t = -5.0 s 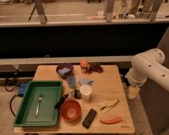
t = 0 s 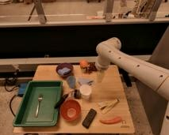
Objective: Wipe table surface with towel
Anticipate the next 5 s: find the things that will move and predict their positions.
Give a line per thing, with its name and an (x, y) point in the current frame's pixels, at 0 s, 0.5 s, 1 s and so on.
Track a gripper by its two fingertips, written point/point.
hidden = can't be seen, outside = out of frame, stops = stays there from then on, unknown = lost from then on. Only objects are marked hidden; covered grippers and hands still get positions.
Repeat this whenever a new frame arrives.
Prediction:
robot's right gripper: (98, 82)/(95, 67) (96, 81)/(93, 66) (93, 80)/(90, 66) (91, 80)/(87, 65) (89, 81)/(86, 67) (87, 82)/(84, 68) (87, 83)/(84, 70) (87, 83)/(84, 72) (87, 85)/(84, 73) (87, 87)/(84, 76) (86, 88)/(84, 79)

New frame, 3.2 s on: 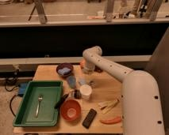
light blue towel: (86, 82) (86, 82) (86, 82) (85, 82) (85, 82) (87, 83) (89, 84) (91, 85) (93, 86) (95, 87) (97, 88)
robot's right gripper: (87, 83)/(84, 71) (88, 84)/(85, 72) (88, 85)/(85, 73) (88, 88)/(84, 77) (86, 86)/(84, 81) (86, 83)/(86, 83) (91, 84)/(91, 83) (94, 84)/(94, 84) (95, 86)/(94, 85) (95, 87)/(95, 86) (96, 87)/(95, 86)

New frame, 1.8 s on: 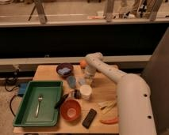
light blue towel: (84, 82) (86, 83) (88, 84) (90, 85) (92, 85) (94, 86) (96, 87) (98, 88) (100, 89) (105, 90) (112, 86)
robot's right gripper: (86, 88)/(84, 79) (86, 84)/(85, 82) (88, 84)/(88, 83) (92, 84)/(92, 83) (94, 85)/(94, 84) (94, 86)/(94, 85) (95, 87)/(95, 86) (96, 87)/(96, 87) (101, 91)/(101, 90) (106, 92)/(105, 91) (113, 88)/(113, 87)

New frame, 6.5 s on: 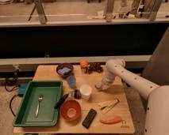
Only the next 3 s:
light blue towel: (100, 87) (105, 87) (109, 88) (113, 88) (109, 89) (104, 90) (102, 91)
pale yellow tongs: (108, 106) (111, 105) (113, 103) (116, 102) stops
robot's right gripper: (101, 89)/(101, 88) (106, 100)/(106, 99) (116, 99)/(116, 98) (114, 91)/(114, 90) (108, 87)/(107, 86) (107, 87)/(107, 87) (99, 94)/(99, 93)

